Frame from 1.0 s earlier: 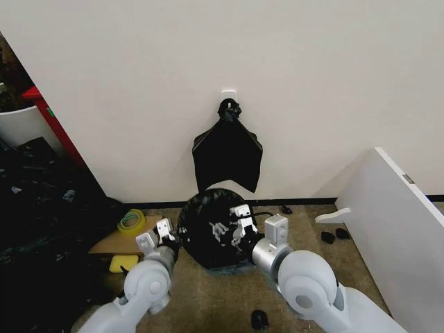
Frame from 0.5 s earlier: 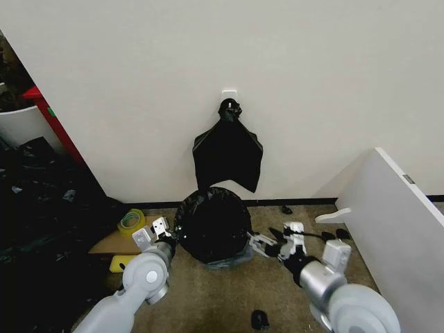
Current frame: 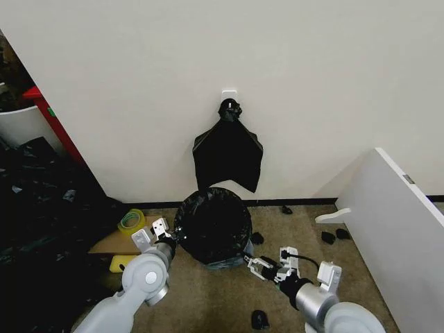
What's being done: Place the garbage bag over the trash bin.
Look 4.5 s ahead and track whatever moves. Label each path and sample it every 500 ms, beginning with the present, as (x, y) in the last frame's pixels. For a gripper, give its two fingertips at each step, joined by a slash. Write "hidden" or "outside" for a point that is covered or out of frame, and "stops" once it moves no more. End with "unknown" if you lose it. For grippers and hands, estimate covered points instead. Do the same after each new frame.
round trash bin: (214, 228) (214, 228) (215, 228) (216, 229) (218, 230) (214, 229) (219, 228) (225, 236) (227, 240) (227, 240)
black garbage bag: (214, 228) (214, 227) (215, 227) (216, 228) (218, 228) (213, 227) (219, 225) (225, 234) (227, 238) (227, 238)
robot's left gripper: (182, 227)/(182, 227) (181, 226)/(181, 226) (183, 226)/(183, 226) (187, 229)/(187, 229) (187, 231)/(187, 231) (182, 228)/(182, 228) (188, 225)/(189, 225) (191, 233)/(194, 231) (188, 227)/(202, 220) (170, 217)/(194, 213)
robot's right gripper: (260, 257)/(242, 252) (249, 258)/(243, 256) (247, 257)/(247, 257) (249, 257)/(249, 257) (251, 257)/(248, 256) (265, 262)/(249, 261) (282, 259)/(258, 257) (281, 259)/(257, 256) (278, 260)/(255, 257) (287, 248)/(262, 247)

